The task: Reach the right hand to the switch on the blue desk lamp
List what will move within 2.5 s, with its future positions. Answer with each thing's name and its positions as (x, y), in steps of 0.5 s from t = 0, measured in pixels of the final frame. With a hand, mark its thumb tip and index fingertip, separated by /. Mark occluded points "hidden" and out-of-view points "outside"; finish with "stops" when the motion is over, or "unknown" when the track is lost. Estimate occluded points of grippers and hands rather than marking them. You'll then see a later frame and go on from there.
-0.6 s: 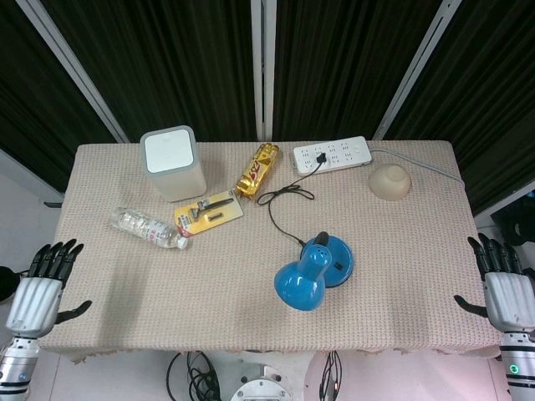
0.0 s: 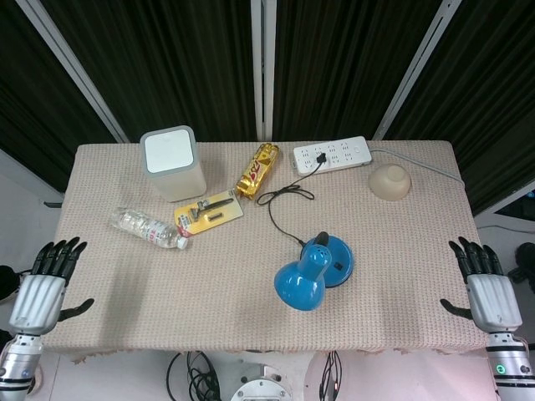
right robot hand: (442, 302)/(451, 243) (411, 282)/(392, 244) (383, 292)/(358, 263) (366, 292)/(338, 265) (365, 291)/(337, 266) (369, 289)/(344, 263)

